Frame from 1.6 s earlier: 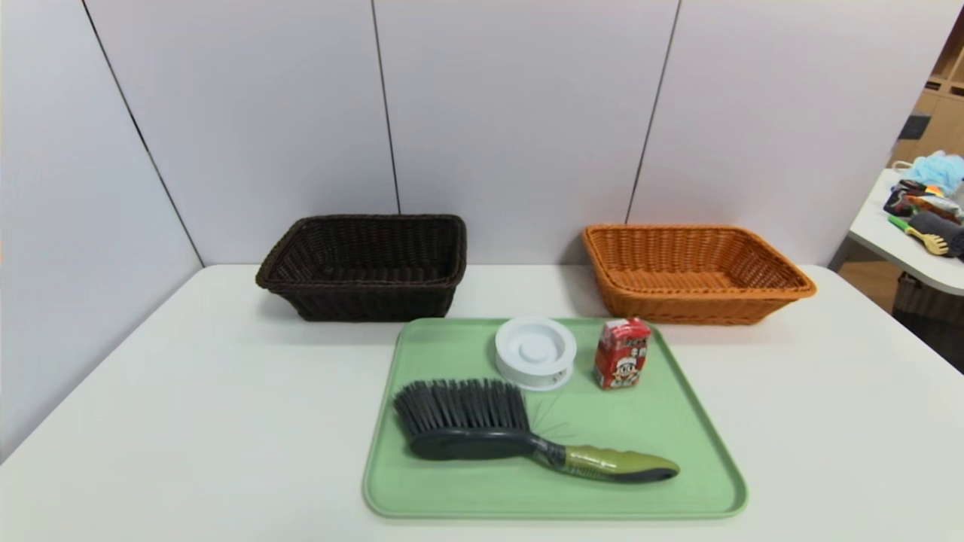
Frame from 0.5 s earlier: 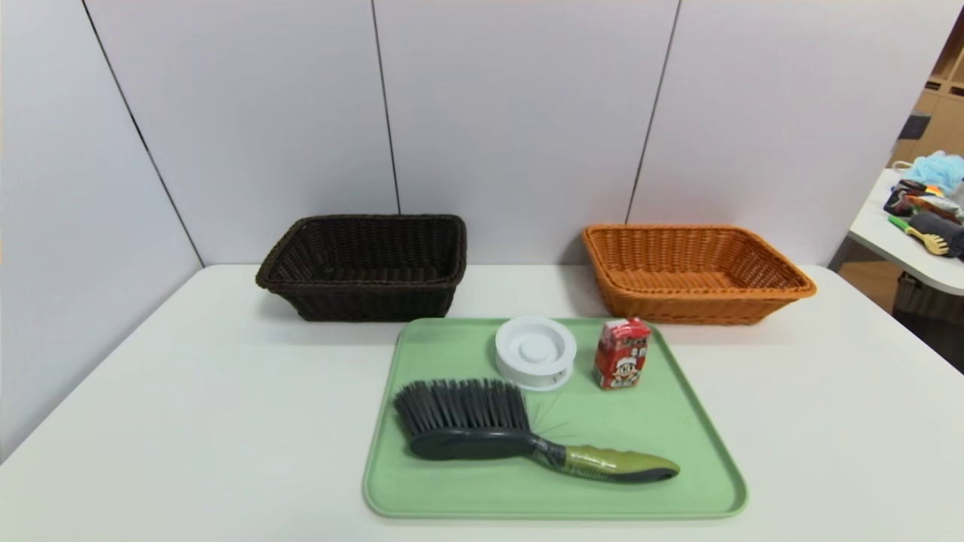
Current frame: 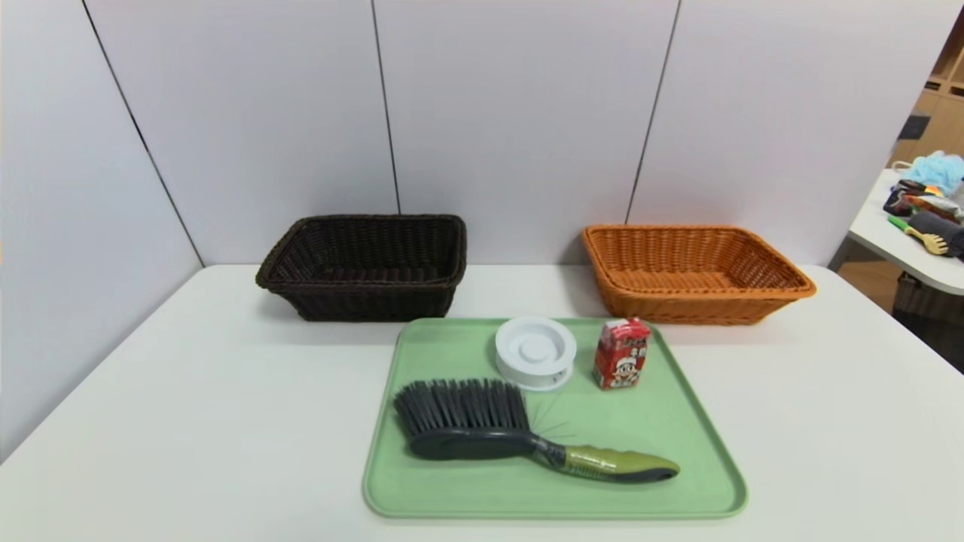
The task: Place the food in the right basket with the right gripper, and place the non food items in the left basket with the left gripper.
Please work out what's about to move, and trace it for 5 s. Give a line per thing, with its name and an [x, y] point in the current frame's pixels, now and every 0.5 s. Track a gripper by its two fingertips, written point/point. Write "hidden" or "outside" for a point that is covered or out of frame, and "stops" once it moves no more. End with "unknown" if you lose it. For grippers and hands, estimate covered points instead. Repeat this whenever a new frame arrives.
left gripper: outside outside [122, 431]/[16, 402] [198, 400]/[112, 372] [284, 389]/[214, 349] [378, 384]/[334, 320] [443, 415]/[451, 328] [515, 446]/[520, 348] [590, 478]/[571, 373] [621, 503]/[587, 396] [619, 512]/[588, 406]
right gripper: outside outside [922, 451]/[962, 436] [874, 429]/[958, 414] [847, 430]/[933, 413] [830, 441]/[908, 422] [819, 449]/[894, 431] [815, 458]/[889, 440] [813, 465]/[888, 450] [810, 470]/[885, 455] [808, 469]/[883, 456]

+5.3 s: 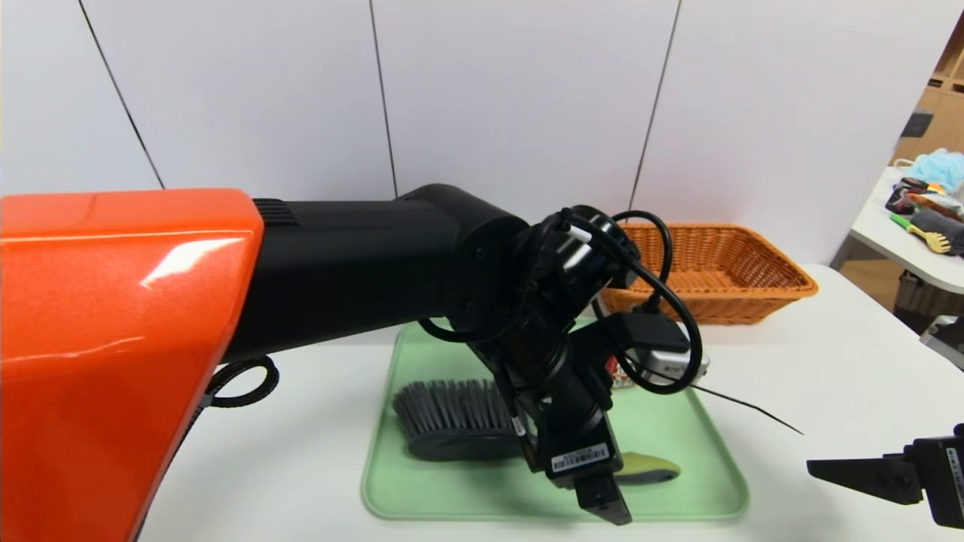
left gripper: [625, 521]/[597, 414] [617, 531]/[595, 424] [610, 518]/[590, 417] [604, 512]/[587, 414] stops

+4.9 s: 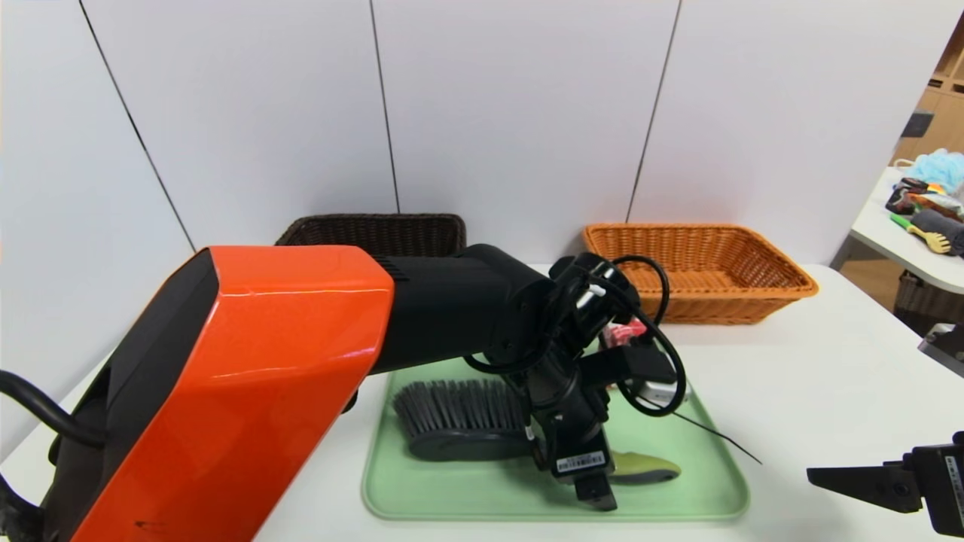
green-handled brush: [520, 435] [520, 435] [520, 435] [520, 435] [520, 435] [511, 437] [507, 433] [509, 422] [513, 408] [516, 383] [517, 351]
left gripper: [608, 507]/[592, 414] [612, 505]/[594, 412] [614, 504]/[595, 412] [614, 505]/[595, 413] [612, 500]/[597, 423] [601, 470]/[594, 437] [594, 455]/[589, 433] [593, 437]/[588, 414] [596, 412]/[589, 388] [586, 375]/[577, 352] [568, 331]/[557, 309]

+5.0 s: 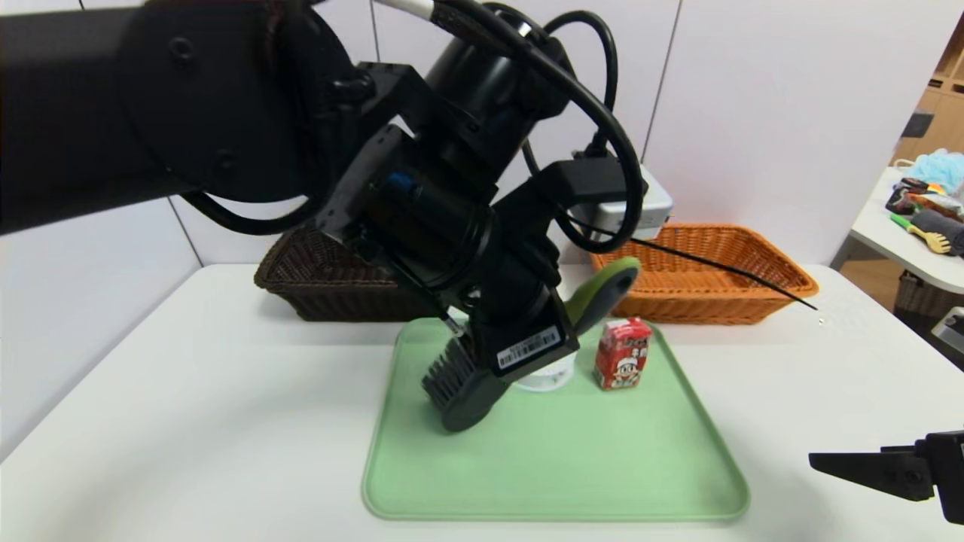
green-handled brush: [517, 351] [460, 291] [404, 231] [356, 176] [344, 140] [343, 164] [338, 191] [346, 214] [359, 224] [359, 230] [353, 234]
left gripper: [568, 331]/[557, 309] [508, 272]/[495, 246] [448, 212]/[434, 184] [397, 156]/[381, 127] [382, 115]/[368, 95] [378, 142]/[363, 124] [373, 174]/[359, 155] [382, 199]/[368, 182] [392, 212]/[378, 197] [393, 218]/[379, 203] [390, 224]/[378, 209]
right gripper: [809, 461]/[880, 450] [808, 461]/[880, 451] [808, 462]/[880, 451] [808, 462]/[880, 452] [811, 464]/[882, 454] [815, 469]/[888, 460] [817, 470]/[891, 462] [822, 468]/[897, 462] [824, 472]/[899, 466] [827, 479]/[902, 473] [827, 481]/[903, 475]

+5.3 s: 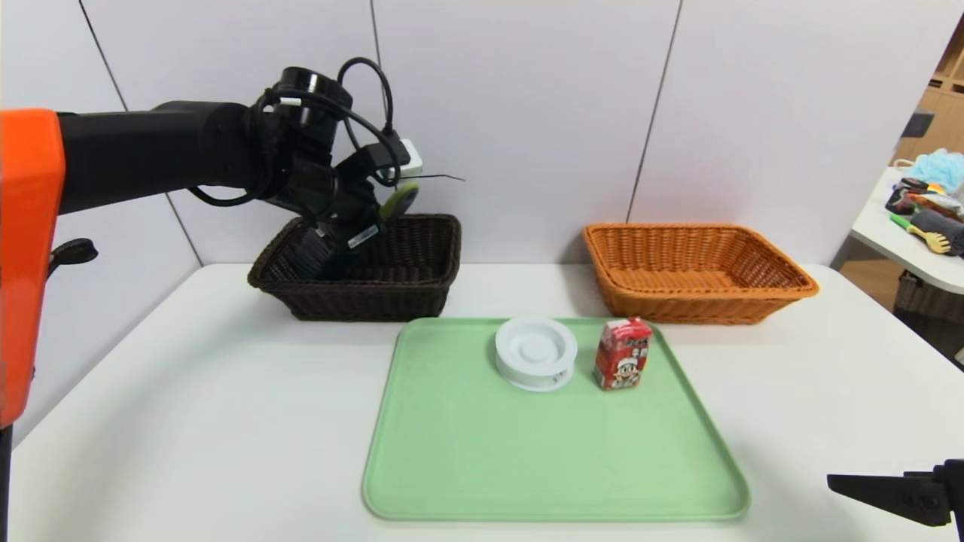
green-handled brush: [349, 236] [350, 240] [352, 241] [352, 240] [361, 248] [371, 256] [371, 256] [371, 256] hidden hidden hidden
left gripper: [389, 227]/[377, 212] [394, 231]/[383, 217] [397, 231]/[386, 217] [398, 229]/[385, 214] [402, 236]/[380, 206] [411, 236]/[381, 187] [454, 224]/[416, 173] [523, 266]/[476, 213] [549, 343]/[510, 276] [554, 394]/[522, 312] [563, 418]/[534, 326]
right gripper: [827, 482]/[904, 476] [828, 480]/[905, 474] [828, 478]/[905, 472] [828, 479]/[905, 473] [829, 481]/[906, 475] [830, 483]/[907, 477] [831, 481]/[907, 476] [831, 479]/[907, 473] [832, 482]/[908, 477] [835, 493]/[913, 488] [838, 503]/[916, 497]

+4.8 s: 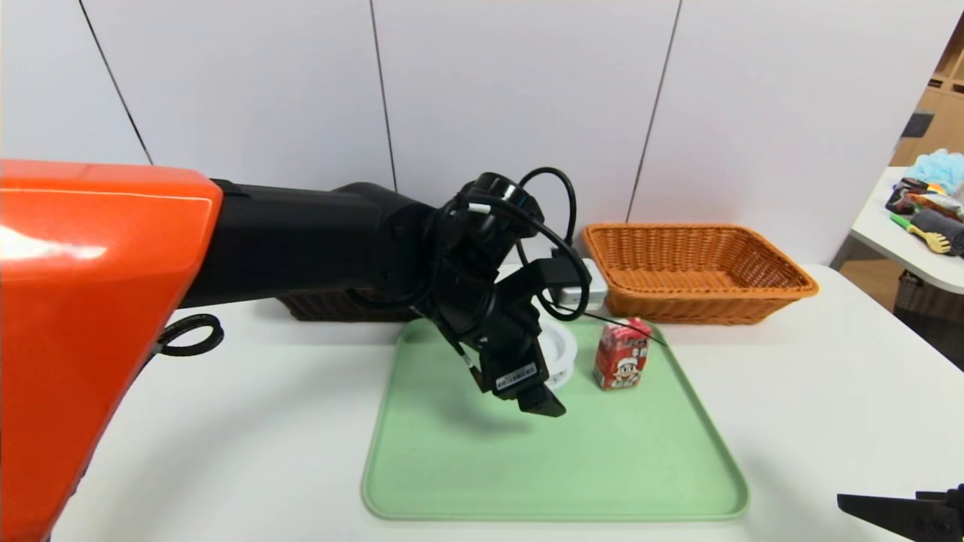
left gripper: [562, 413]/[532, 324] [565, 424]/[536, 328] [560, 422]/[533, 327] [554, 425]/[528, 330] [548, 428]/[524, 333] [546, 425]/[523, 332] [551, 424]/[528, 330] [550, 428]/[531, 334] [549, 436]/[532, 341] stops
right gripper: [838, 501]/[916, 495] [838, 506]/[916, 500] [838, 507]/[916, 501] [838, 510]/[916, 504] [839, 510]/[917, 504] [839, 510]/[917, 504] [838, 513]/[916, 507] [838, 517]/[915, 511] [838, 520]/[914, 513] stops

